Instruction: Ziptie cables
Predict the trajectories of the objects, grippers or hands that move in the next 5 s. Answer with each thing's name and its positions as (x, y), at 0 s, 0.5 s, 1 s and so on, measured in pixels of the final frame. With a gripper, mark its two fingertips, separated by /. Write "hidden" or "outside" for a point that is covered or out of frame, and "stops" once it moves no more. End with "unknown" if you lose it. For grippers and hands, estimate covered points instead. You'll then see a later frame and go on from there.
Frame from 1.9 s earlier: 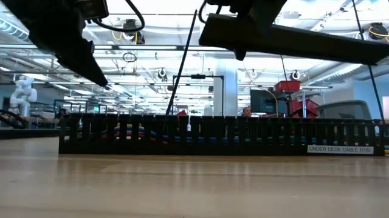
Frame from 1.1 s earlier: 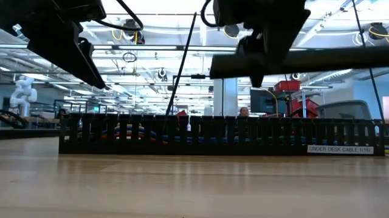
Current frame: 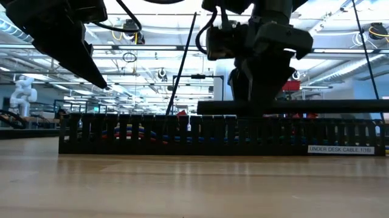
black slotted cable duct: (222, 135) (222, 135) (222, 136) (222, 136) (222, 136) (221, 136) (222, 136) (226, 136) (237, 134) (238, 131) (233, 123)
long black duct cover: (316, 107) (320, 94) (322, 86) (320, 90) (318, 96) (317, 104) (315, 111) (313, 116) (316, 114) (313, 112) (311, 106)
black zip tie: (179, 77) (178, 76) (178, 75) (178, 75) (178, 75) (178, 75) (177, 76) (176, 79) (188, 80) (188, 81) (185, 76)
bundle of coloured cables: (243, 139) (244, 139) (244, 139) (244, 139) (244, 139) (244, 139) (245, 139) (247, 139) (255, 136) (254, 134) (249, 127)
robot's left gripper: (105, 86)/(101, 82) (106, 86)/(103, 82) (107, 85)/(105, 81) (107, 85)/(105, 81) (107, 85)/(105, 81) (108, 84)/(105, 81) (107, 85)/(104, 82) (111, 83)/(109, 81) (115, 84)/(113, 84) stops
robot's right gripper: (250, 122)/(242, 124) (257, 114)/(248, 119) (277, 101)/(264, 110) (256, 99)/(248, 106) (258, 114)/(249, 118) (259, 127)/(249, 128) (258, 140)/(248, 139) (247, 139)/(241, 138) (253, 131)/(247, 131) (247, 128)/(244, 129) (246, 113)/(243, 116)

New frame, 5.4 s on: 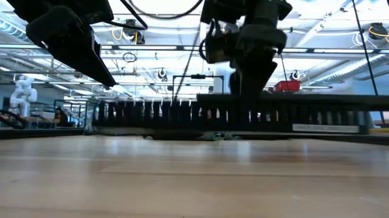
black slotted cable duct: (230, 117) (223, 125) (221, 130) (220, 133) (218, 133) (217, 133) (216, 133) stops
long black duct cover: (310, 101) (303, 111) (301, 117) (301, 120) (300, 120) (299, 120) stops
black zip tie: (184, 73) (181, 80) (180, 85) (179, 88) (179, 88) (178, 88) (177, 88) (179, 94) (180, 97) stops
bundle of coloured cables: (246, 121) (240, 129) (238, 134) (237, 137) (236, 137) (234, 137) (233, 137) (232, 137) stops
robot's left gripper: (114, 85)/(111, 84) (116, 85)/(113, 84) (116, 84)/(114, 84) (118, 84)/(117, 83) (164, 74)/(166, 65) (164, 95)/(164, 94) (194, 84)/(194, 84) (207, 98)/(207, 98) (205, 108)/(205, 108) (200, 124)/(200, 124) (199, 134)/(199, 134)
robot's right gripper: (241, 111)/(238, 117) (231, 119)/(230, 123) (230, 135)/(229, 134) (231, 134)/(230, 133) (229, 133)/(228, 133) (228, 133)/(227, 132) stops

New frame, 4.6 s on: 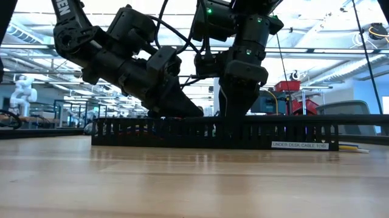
robot's left gripper: (199, 131)/(199, 131) (199, 134)/(199, 134) (199, 134)/(199, 134) (200, 132)/(200, 132) (200, 132)/(200, 132) (200, 132)/(200, 132) (200, 132)/(200, 132) (200, 132)/(200, 132) (200, 132)/(200, 132) (200, 131)/(200, 131) (208, 116)/(209, 116)
robot's right gripper: (225, 132)/(225, 132) (226, 133)/(224, 132) (226, 133)/(223, 131) (227, 133)/(224, 132) (231, 133)/(226, 132) (239, 112)/(230, 115) (254, 77)/(250, 80) (304, 107)/(304, 107) (304, 119)/(304, 119) (284, 100)/(284, 100) (276, 92)/(276, 92)

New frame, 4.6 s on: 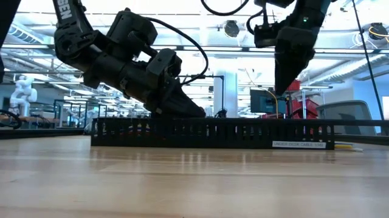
black zip tie: (179, 98) (180, 94) (181, 91) stops
bundle of coloured cables: (229, 137) (233, 137) (236, 137) stops
robot's left gripper: (202, 128)/(202, 128) (211, 108)/(211, 106) (173, 50)/(172, 34) (123, 69)/(118, 55) (116, 80)/(112, 69) (117, 80)/(113, 70) (118, 89)/(112, 80) (113, 107)/(106, 99) (113, 107)/(105, 100) (110, 109)/(102, 102) (110, 109)/(102, 102)
robot's right gripper: (278, 95)/(278, 95) (278, 93)/(278, 93) (259, 81)/(256, 84) (275, 106)/(265, 108) (283, 109)/(269, 111) (283, 133)/(269, 130) stops

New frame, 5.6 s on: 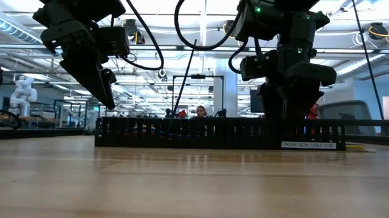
robot's left gripper: (111, 108)/(104, 101) (111, 108)/(103, 101) (94, 113)/(81, 106) (122, 81)/(112, 66) (143, 69)/(134, 56) (127, 103)/(107, 91) (122, 104)/(100, 88) (117, 133)/(101, 128) (122, 148)/(109, 149) (115, 145)/(101, 150) (120, 147)/(100, 149)
robot's right gripper: (284, 136)/(272, 133) (284, 136)/(273, 133) (285, 136)/(273, 133) (285, 136)/(273, 133) (287, 136)/(275, 134) (291, 137)/(279, 134) stops

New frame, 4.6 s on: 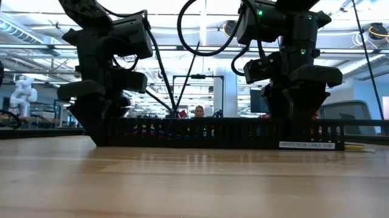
black slotted cable duct: (220, 133) (220, 133) (220, 133) (220, 133) (219, 133) (219, 133) (219, 133) (219, 133) (212, 133) (201, 133) (202, 133)
long black duct cover: (302, 122) (302, 122) (302, 122) (302, 122) (301, 122) (301, 122) (301, 122) (300, 122) (293, 122) (283, 122) (283, 122)
black zip tie: (184, 89) (187, 83) (190, 78) (192, 75) (193, 75) (193, 75) (193, 75) (193, 75) (181, 73) (163, 69) (160, 69)
bundle of coloured cables: (238, 137) (238, 137) (238, 137) (237, 137) (236, 137) (236, 137) (236, 137) (236, 137) (229, 137) (217, 137) (218, 137)
robot's right gripper: (292, 137)/(279, 134) (292, 137)/(279, 134) (292, 137)/(279, 134) (290, 131)/(276, 128) (270, 96)/(258, 98) (283, 101)/(283, 101) (293, 112)/(293, 112) (294, 116)/(294, 116) (277, 122)/(277, 122) stops

